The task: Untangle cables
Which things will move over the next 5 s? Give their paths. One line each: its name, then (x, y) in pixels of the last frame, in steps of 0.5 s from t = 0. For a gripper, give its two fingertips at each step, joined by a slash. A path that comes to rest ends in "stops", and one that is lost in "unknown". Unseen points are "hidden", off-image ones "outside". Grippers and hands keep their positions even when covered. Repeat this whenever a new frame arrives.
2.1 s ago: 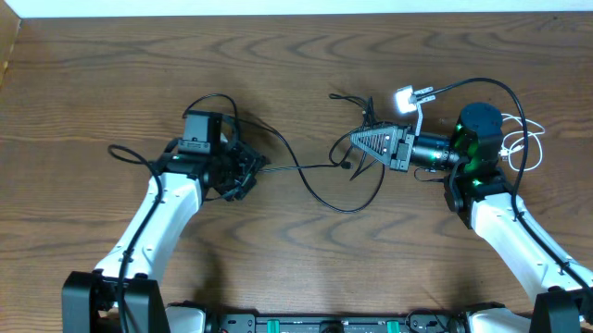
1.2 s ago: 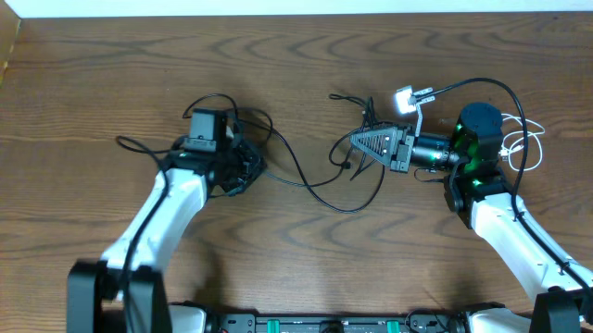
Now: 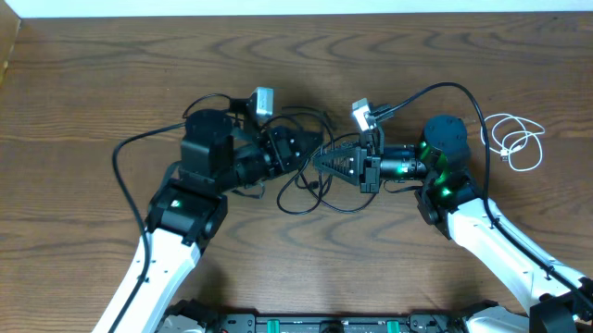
long black cable: (313, 159) (315, 167) (317, 166) (317, 163) (321, 163) (326, 164) (332, 165) (341, 165) (343, 162) (356, 159) (367, 159)
robot's left gripper: (321, 137)/(322, 136) (328, 135)/(328, 134) (341, 135)/(342, 135) (346, 137)/(347, 136) (337, 137)/(352, 126) (310, 134)/(319, 126) (331, 124)/(332, 123) (351, 133)/(352, 132) (340, 123)/(341, 122) (360, 135)/(361, 135) (369, 177)/(369, 178)
robot's right gripper: (315, 162)/(315, 162) (312, 167)/(313, 161) (312, 171)/(313, 164) (313, 173)/(313, 173) (319, 167)/(319, 167) (333, 157)/(333, 157) (328, 165)/(328, 156) (327, 166)/(327, 155) (335, 161)/(334, 154) (346, 153)/(345, 147) (359, 133)/(358, 134)

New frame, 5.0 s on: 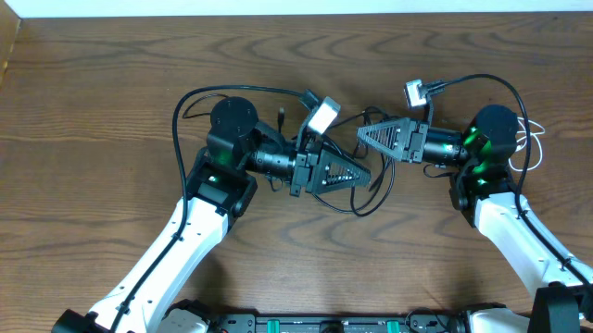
long black cable: (367, 159) (355, 167) (343, 170) (351, 160) (363, 147) (369, 145) (364, 159) (360, 174) (358, 183) (360, 181) (363, 180)
robot's left gripper: (369, 177)/(369, 178) (377, 187)/(377, 189) (385, 197)/(385, 199) (392, 207)/(392, 209) (394, 196)/(380, 234) (391, 197)/(375, 237) (358, 172)/(363, 184) (321, 169)/(347, 164) (303, 166)/(334, 162) stops
robot's right gripper: (359, 133)/(358, 134) (338, 139)/(341, 149) (313, 150)/(319, 161) (309, 155)/(310, 157) (326, 126)/(326, 126) (376, 81)/(376, 81) (379, 128)/(379, 128) (381, 163)/(381, 163) (372, 171)/(379, 171) (369, 172)/(387, 172) (374, 170)/(391, 172)

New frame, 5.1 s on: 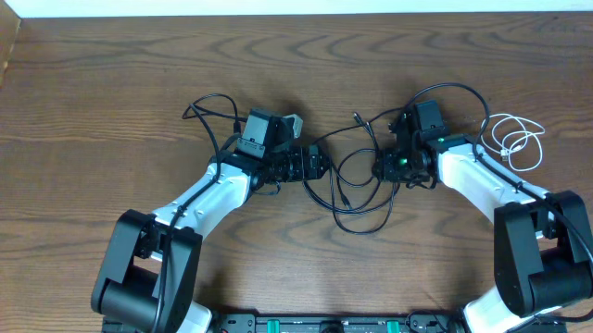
long black cable: (363, 179) (364, 179) (364, 177) (401, 143) (479, 175) (502, 206) (484, 202) (468, 190) (454, 185) stops
robot's left gripper: (299, 167)/(330, 164) (298, 167)/(329, 164) (298, 167)/(329, 164) (295, 171)/(327, 167) (290, 171)/(322, 167) (290, 171)/(322, 168) (289, 171)/(323, 168) (296, 170)/(314, 168) (288, 172)/(306, 170) (289, 172)/(305, 170) (287, 171)/(289, 171)
robot's right gripper: (373, 169)/(390, 171) (374, 169)/(393, 170) (384, 179)/(384, 179) (405, 109)/(405, 109) (550, 142)/(550, 143) (481, 135)/(524, 158) (387, 155)/(421, 156) (348, 168)/(374, 165) (352, 172)/(358, 171) (369, 157)/(387, 155) (345, 164)/(357, 160)

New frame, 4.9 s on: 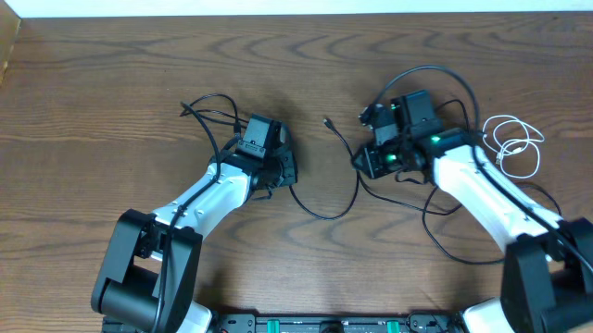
short black cable: (283, 155) (283, 155) (283, 155) (283, 155) (283, 155) (283, 155) (283, 155) (283, 155) (283, 155) (283, 155) (281, 142)
robot's left gripper: (287, 172)/(293, 171) (286, 171)/(287, 171) (286, 173)/(287, 173) (290, 173)/(291, 173) (276, 158)/(294, 152) (256, 155)/(282, 146) (291, 116)/(292, 115) (240, 107)/(249, 103) (168, 177)/(207, 155) (157, 185)/(201, 159) (157, 185)/(200, 159)
robot's right gripper: (352, 161)/(359, 159) (346, 172)/(362, 169) (394, 166)/(417, 164) (383, 166)/(410, 163) (343, 167)/(370, 155) (331, 170)/(358, 156) (324, 164)/(354, 149) (310, 169)/(337, 155) (280, 151)/(304, 135) (263, 145)/(284, 130) (271, 137)/(271, 137)

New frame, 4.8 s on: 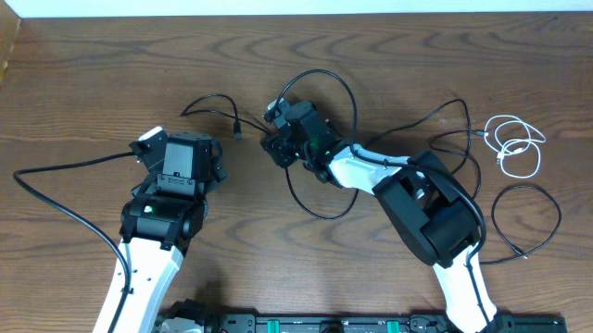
short black cable: (283, 155) (278, 121) (346, 112) (431, 119) (431, 134) (431, 150) (432, 153) (434, 153) (435, 152) (439, 152) (443, 151)
robot's right gripper: (263, 143)/(279, 132) (268, 110)/(268, 110) (358, 7)/(358, 7) (485, 36)/(485, 36) (492, 89)/(509, 95) (474, 96)/(522, 113) (466, 116)/(514, 132) (466, 116)/(514, 132) (469, 115)/(517, 132) (516, 107)/(577, 128) (536, 150)/outside

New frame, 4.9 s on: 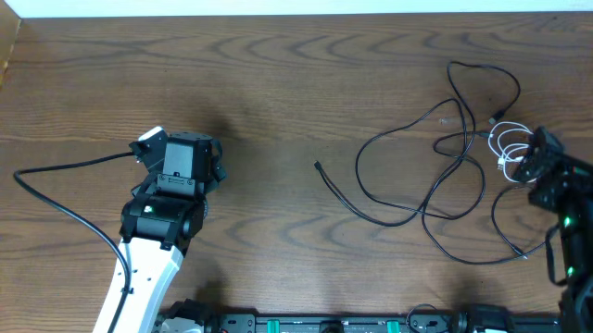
robot's right gripper: (540, 132)/outside (512, 177)/(574, 196) (493, 181)/(566, 176) (446, 177)/(503, 171) (432, 188)/(483, 183) stops

